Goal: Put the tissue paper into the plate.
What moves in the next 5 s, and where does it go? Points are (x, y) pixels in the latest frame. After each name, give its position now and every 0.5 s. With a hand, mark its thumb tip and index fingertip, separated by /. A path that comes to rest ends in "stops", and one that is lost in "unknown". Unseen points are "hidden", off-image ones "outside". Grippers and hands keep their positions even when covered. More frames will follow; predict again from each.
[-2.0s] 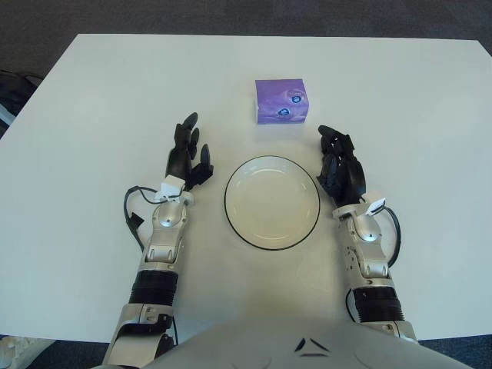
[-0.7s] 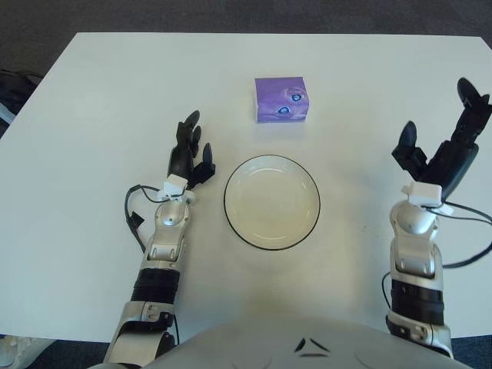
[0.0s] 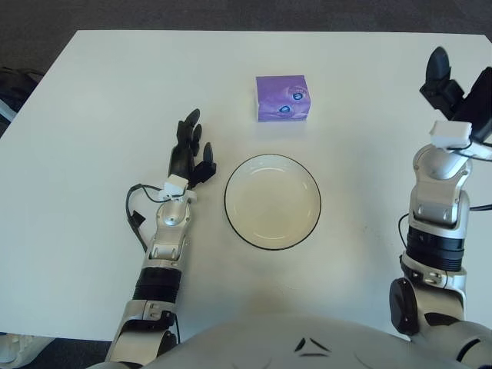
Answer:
right robot hand: (440, 48)/(490, 12) (393, 0)/(457, 0) (336, 13)/(361, 0) (312, 35)/(329, 6) (288, 56)/(297, 13) (268, 77)/(269, 21) (267, 89)/(258, 37) (266, 96)/(257, 45) (269, 100)/(260, 51) (276, 108)/(268, 64) (280, 113)/(273, 71)

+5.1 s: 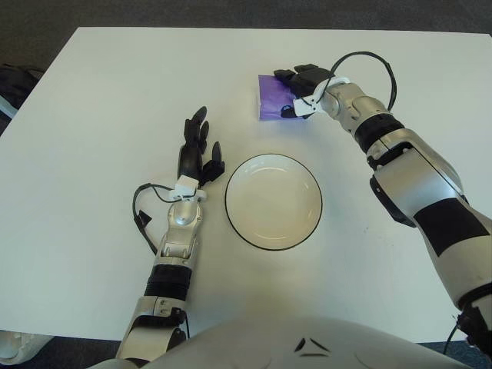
purple tissue pack: (283, 99) (284, 99) (285, 99) (285, 101) (285, 104) (287, 105) (288, 106) (292, 104) (293, 45) (289, 33) (279, 47)
right robot hand: (281, 114)/(274, 72) (282, 116)/(275, 73) (283, 118)/(275, 74) (282, 120)/(275, 76) (281, 125)/(277, 85) (283, 125)/(278, 86) (284, 125)/(278, 88) (289, 122)/(284, 85) (288, 74)/(284, 17) (285, 66)/(281, 1) (276, 85)/(271, 14)

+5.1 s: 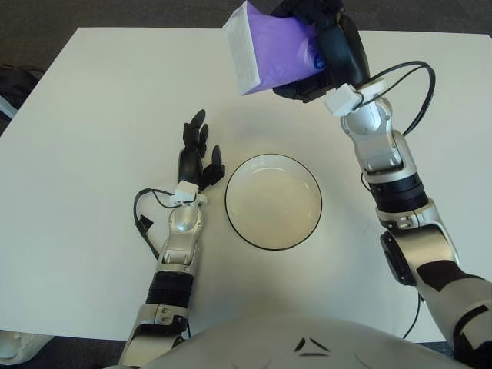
purple tissue pack: (277, 50) (266, 110) (263, 152) (259, 177) (259, 183) (259, 187) (262, 181) (274, 176) (287, 178) stops
left robot hand: (217, 146)/(204, 111) (216, 145)/(203, 110) (216, 143)/(204, 108) (215, 142)/(204, 108) (214, 141)/(204, 107) (215, 141)/(204, 107) (215, 142)/(204, 107) (214, 140)/(204, 106) (212, 136)/(203, 103) stops
right robot hand: (274, 90)/(268, 17) (275, 140)/(254, 80) (280, 175)/(247, 125) (281, 198)/(242, 152) (285, 203)/(243, 160) (286, 206)/(245, 166) (289, 200)/(247, 161) (297, 194)/(247, 151) (307, 193)/(242, 143) (309, 187)/(242, 134) (311, 181)/(244, 128)

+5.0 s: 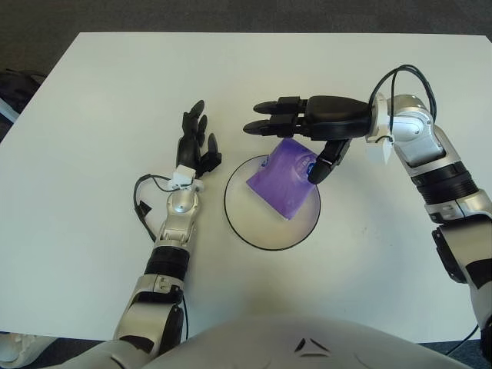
left robot hand: (211, 135)/(203, 101) (211, 139)/(202, 105) (211, 144)/(200, 109) (211, 145)/(199, 111) (211, 147)/(199, 112) (210, 148)/(199, 113) stops
right robot hand: (311, 181)/(244, 128) (311, 142)/(265, 80) (311, 103)/(286, 31) (317, 81)/(311, 20) (328, 85)/(323, 39) (343, 95)/(336, 60) (353, 108)/(345, 78) (350, 124)/(343, 96) (351, 133)/(344, 104) (350, 141)/(344, 112) (350, 150)/(344, 119)

